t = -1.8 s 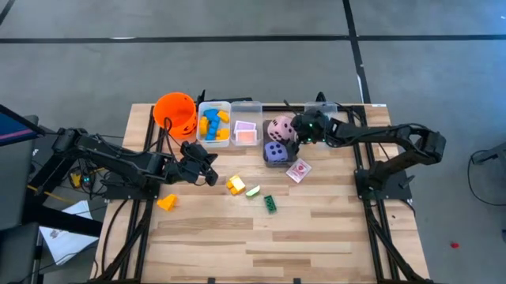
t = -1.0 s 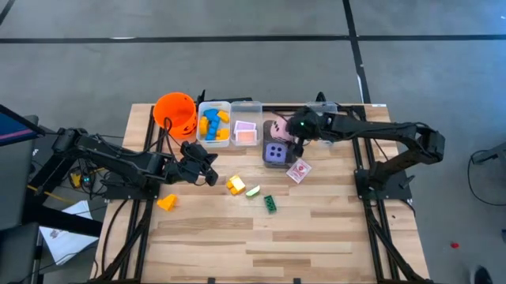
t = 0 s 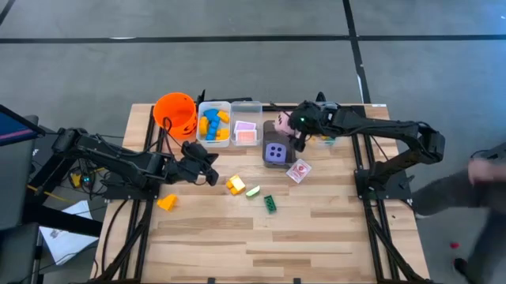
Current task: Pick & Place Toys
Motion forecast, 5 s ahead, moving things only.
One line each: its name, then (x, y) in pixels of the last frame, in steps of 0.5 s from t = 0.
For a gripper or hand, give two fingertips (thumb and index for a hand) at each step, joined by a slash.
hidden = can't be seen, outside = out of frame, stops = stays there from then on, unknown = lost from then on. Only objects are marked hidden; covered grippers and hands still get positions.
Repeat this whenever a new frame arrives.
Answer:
pink die: (286, 124) (279, 131) (278, 134) (281, 132) stops
small red toy: (455, 245) hidden hidden hidden (494, 93) (489, 93) (486, 91) hidden hidden hidden hidden
hand on the left: (471, 170)/(472, 182) (473, 76)/(475, 87) (463, 44)/(463, 58) outside (459, 17)/(456, 25) outside outside outside outside outside outside
hand on the right: outside outside outside outside (497, 86)/(494, 94) (489, 90)/(487, 95) (484, 88)/(486, 93) outside outside outside outside
robot's left gripper: (219, 155)/(219, 155) (249, 140)/(249, 140) (275, 129)/(275, 129) (283, 131)/(283, 131) (280, 130)/(280, 130) (278, 131)/(278, 131) (279, 126)/(279, 126) (283, 128)/(283, 128) (284, 131)/(284, 131) stops
robot's right gripper: (289, 136)/(296, 118) (280, 148)/(286, 129) (280, 146)/(286, 127) (280, 145)/(287, 126) (278, 143)/(284, 124) (276, 141)/(282, 122) (277, 141)/(284, 122) (275, 140)/(282, 121) stops

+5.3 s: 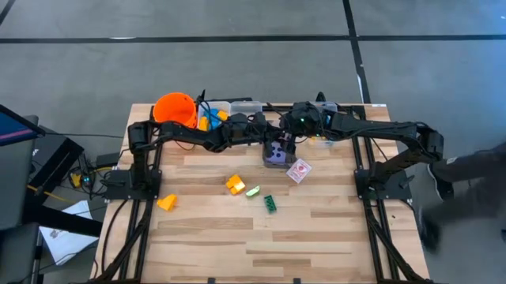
yellow square block: (236, 185) (236, 185) (236, 185) (236, 185) (236, 185) (236, 185) (236, 185) (236, 187) (237, 190) (238, 193) (244, 194)
robot's left gripper: (285, 133)/(285, 133) (284, 135)/(284, 135) (272, 141)/(272, 141) (255, 163)/(255, 163) (255, 172)/(255, 175) (247, 167)/(245, 182) (235, 174)/(230, 188) (240, 174)/(234, 187) (241, 177)/(234, 190) (237, 186)/(233, 196) (243, 180)/(241, 188)
robot's right gripper: (272, 139)/(278, 120) (271, 138)/(277, 118) (280, 150)/(285, 130) (305, 173)/(307, 152) (306, 192)/(307, 173) (296, 191)/(296, 172) (290, 185)/(292, 166) stops

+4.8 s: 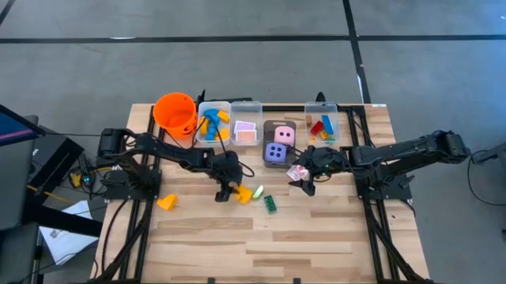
yellow square block: (243, 193) (245, 195) (245, 196) (245, 196) (245, 196) (245, 196) (244, 195) (242, 164) (217, 120) (219, 127) (221, 132)
robot's left gripper: (239, 185)/(237, 194) (244, 173)/(244, 177) (243, 176)/(241, 190) (240, 184)/(237, 202) (243, 186)/(240, 203) (246, 187)/(243, 205) (246, 190)/(244, 202) (245, 161)/(248, 174) (212, 121)/(223, 130) (213, 125)/(226, 137) (191, 168)/(204, 179)

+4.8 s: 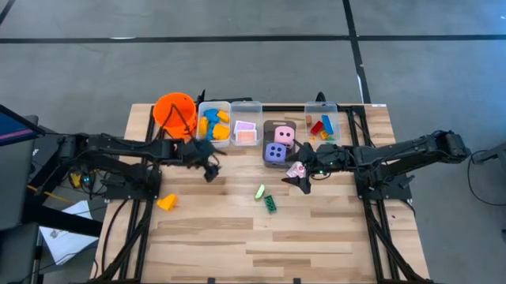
yellow sloped block: (167, 203) (167, 203) (167, 203) (167, 203) (164, 204) (164, 207) (164, 207) (164, 207) (170, 212) (176, 217) (185, 222)
robot's left gripper: (213, 152)/(222, 165) (174, 187)/(190, 196) (165, 196)/(181, 206) (163, 203)/(179, 212) (160, 203)/(177, 211) (158, 207)/(175, 215) (158, 206)/(176, 213) (159, 205)/(177, 211) (160, 212)/(179, 218) (169, 215)/(184, 220) (181, 220)/(188, 222)

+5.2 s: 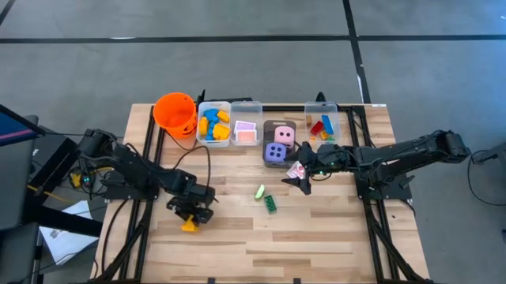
yellow sloped block: (190, 224) (230, 188) (224, 150) (220, 119) stops
robot's left gripper: (188, 223)/(195, 226) (229, 188)/(234, 191) (222, 124)/(228, 127) (213, 115)/(225, 117) (246, 149)/(250, 163) (245, 173)/(254, 189) (254, 183)/(262, 199) (249, 187)/(257, 202) (250, 189)/(259, 203) (255, 188)/(265, 200) (258, 193)/(261, 197)

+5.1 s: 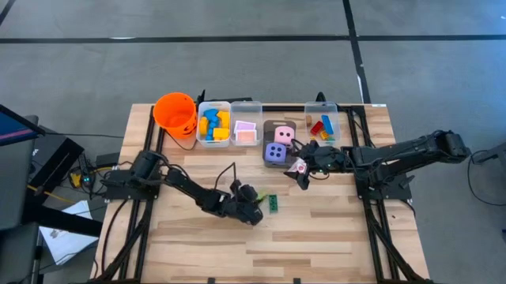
light green brick: (262, 195) (262, 192) (266, 184) (270, 176) (274, 167) (273, 169) (272, 170) (272, 171) stops
robot's left gripper: (259, 195)/(261, 198) (261, 194)/(263, 198) (261, 182)/(263, 185) (270, 174)/(271, 177) (274, 170)/(274, 173) (275, 169)/(275, 172) (275, 169)/(275, 172) (271, 174)/(272, 177) stops
robot's right gripper: (284, 173)/(291, 155) (281, 180)/(284, 158) (281, 191)/(280, 167) (280, 189)/(279, 165) (278, 183)/(279, 158) (277, 179)/(279, 154) (270, 182)/(270, 158) (260, 181)/(260, 161) (263, 182)/(263, 163) (263, 181)/(264, 163) (265, 177)/(264, 170)

